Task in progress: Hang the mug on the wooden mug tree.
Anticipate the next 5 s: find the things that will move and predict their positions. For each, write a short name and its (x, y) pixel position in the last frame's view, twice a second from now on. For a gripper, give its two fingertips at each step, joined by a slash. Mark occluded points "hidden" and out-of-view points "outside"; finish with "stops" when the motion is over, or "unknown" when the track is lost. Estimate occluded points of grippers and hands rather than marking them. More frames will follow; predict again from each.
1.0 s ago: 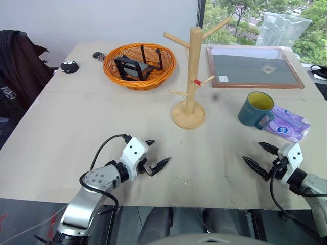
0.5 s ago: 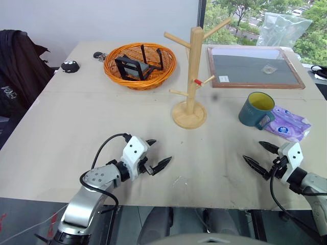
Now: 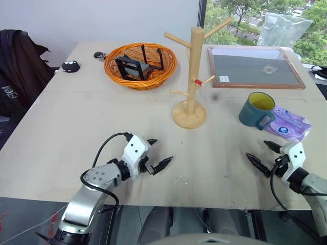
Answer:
teal mug with yellow interior: (256, 110) (256, 110) (255, 109) (253, 110) (251, 113) (242, 110) (231, 104) (198, 99) (193, 100) (192, 101) (191, 102)
left gripper: (158, 140)/(173, 156) (181, 125)/(195, 147) (187, 122)/(199, 146) (185, 117)/(199, 140) (183, 110)/(199, 132) (180, 106)/(197, 127) (173, 104)/(192, 125) (151, 105)/(169, 126) (148, 106)/(165, 126) (148, 107)/(165, 126) (148, 114)/(166, 132)
right gripper: (264, 141)/(246, 153) (281, 124)/(256, 128) (270, 119)/(257, 121) (269, 115)/(261, 117) (269, 112)/(264, 113) (260, 105)/(256, 108) (247, 88)/(246, 96) (212, 83)/(212, 90) (216, 83)/(211, 94) (226, 82)/(214, 98) (233, 97)/(219, 116)

